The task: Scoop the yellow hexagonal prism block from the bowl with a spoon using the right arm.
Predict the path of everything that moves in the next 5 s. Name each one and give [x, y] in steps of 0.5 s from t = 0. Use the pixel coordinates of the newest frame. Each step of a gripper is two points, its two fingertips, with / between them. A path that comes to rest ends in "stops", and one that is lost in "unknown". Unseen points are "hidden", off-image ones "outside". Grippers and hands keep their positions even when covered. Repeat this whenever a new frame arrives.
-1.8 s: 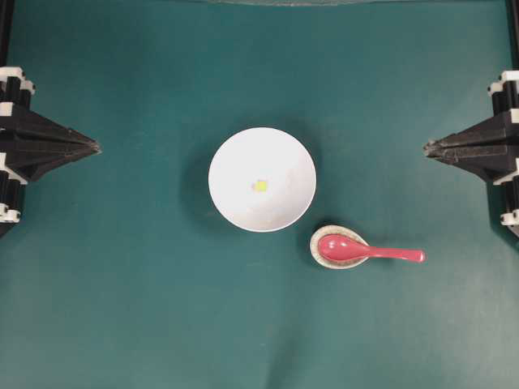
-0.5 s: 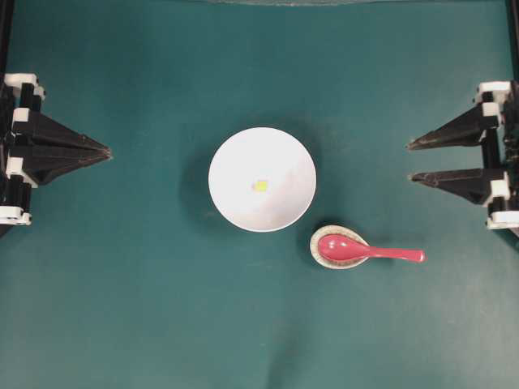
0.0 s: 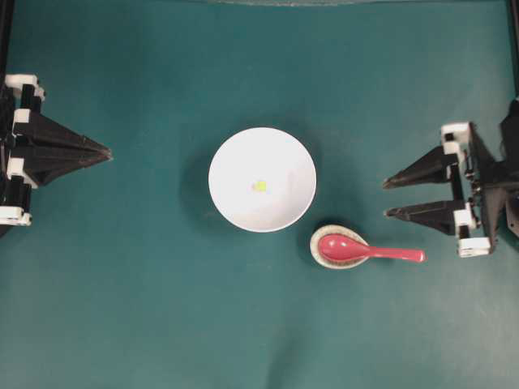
robot's right gripper: [396, 222]/[390, 172] [379, 253]/[376, 208] [380, 263]/[380, 219] [381, 268]/[382, 225] [381, 270]/[382, 227] [381, 270]/[383, 228] [382, 265]/[382, 232] [381, 263]/[382, 235] [381, 267]/[382, 231] stops

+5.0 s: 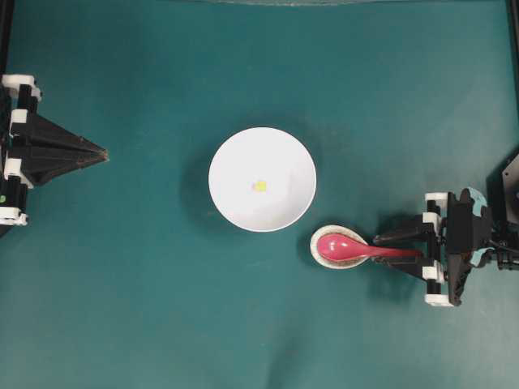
red soup spoon: [365, 250] [363, 248] [363, 242] [362, 211] [352, 182] [332, 174] [312, 170] [305, 174] [302, 179] [291, 180] [280, 177]
yellow hexagonal prism block: [261, 186] [261, 186] [261, 186] [261, 186] [261, 186] [261, 186] [261, 186] [261, 186] [260, 186] [255, 186] [244, 185]
robot's right gripper: [380, 268]/[381, 230] [381, 263]/[381, 234] [383, 260]/[383, 231] [381, 227]/[382, 197] [370, 193]/[372, 162] [355, 170]/[356, 141] [325, 181]/[324, 154] [326, 174]/[328, 147] [314, 186]/[316, 159] [303, 185]/[305, 159] [291, 180]/[294, 154]

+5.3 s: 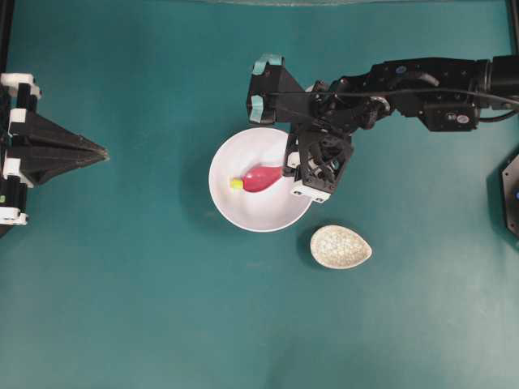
red soup spoon: [273, 174] [265, 176] [255, 176] [262, 178] [275, 173] [277, 168] [280, 163] [283, 159] [286, 157] stops
yellow hexagonal prism block: [237, 184] [230, 183] [226, 180] [235, 183] [244, 175] [246, 168] [247, 162] [249, 158] [251, 156] stops
robot's right gripper: [284, 179]/[287, 153] [277, 181]/[281, 156] [267, 182]/[271, 156] [274, 184]/[279, 159] [286, 183]/[292, 157] [293, 181]/[299, 156] [295, 177]/[301, 151] [302, 171]/[308, 144] [304, 169]/[309, 141] stops

